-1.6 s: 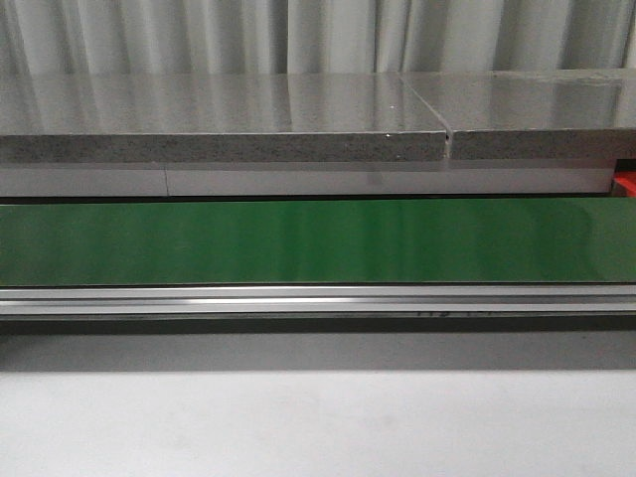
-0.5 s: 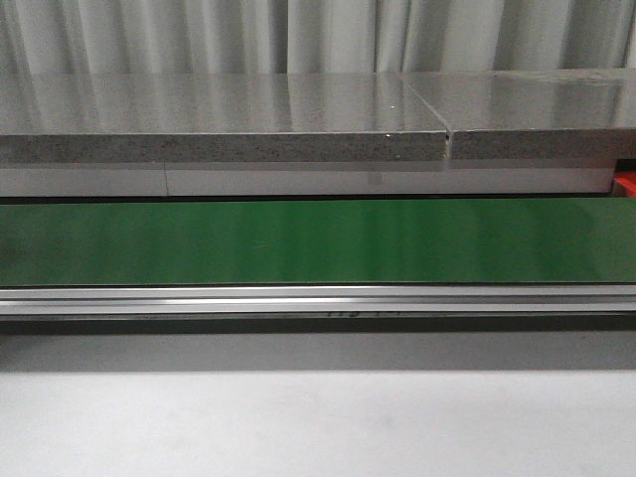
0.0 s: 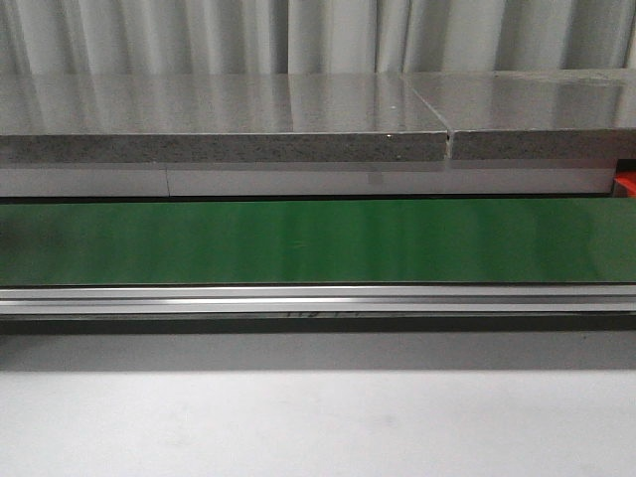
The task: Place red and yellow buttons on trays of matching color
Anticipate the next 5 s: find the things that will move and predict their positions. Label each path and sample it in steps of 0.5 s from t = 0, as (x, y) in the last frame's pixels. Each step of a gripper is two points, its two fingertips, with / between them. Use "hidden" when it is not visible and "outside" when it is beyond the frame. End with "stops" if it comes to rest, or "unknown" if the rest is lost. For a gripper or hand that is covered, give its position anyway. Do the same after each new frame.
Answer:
red push button: hidden (3, 223) (28, 216) (53, 209) (78, 202) (117, 201) (156, 201) (196, 201) (231, 201) (268, 201) (307, 200)

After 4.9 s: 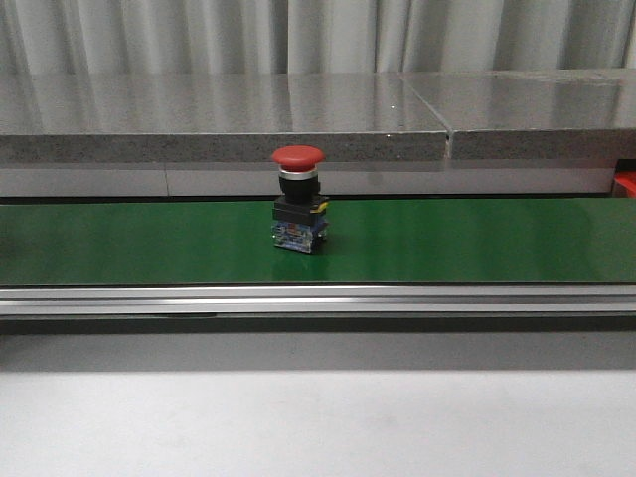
red push button: (299, 200) (338, 200) (379, 199) (416, 198) (454, 198) (492, 198) (535, 197) (577, 197) (602, 197) hidden hidden
yellow push button: hidden hidden (1, 238) (24, 228) (47, 217) (71, 207) (112, 206) (153, 206) (194, 205) (233, 205) (270, 205)
robot's right gripper: outside outside outside outside outside outside outside outside (607, 184)/outside outside outside

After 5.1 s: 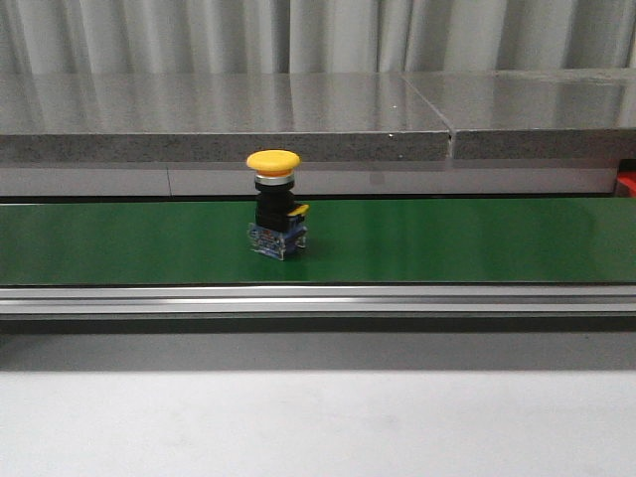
yellow push button: (277, 205) (317, 205) (357, 204) (397, 204) (430, 204) (472, 203) (516, 203) (554, 203) (576, 204) hidden hidden
robot's right gripper: outside outside outside outside outside outside outside (561, 189)/(612, 179) (570, 202)/(605, 196) outside outside

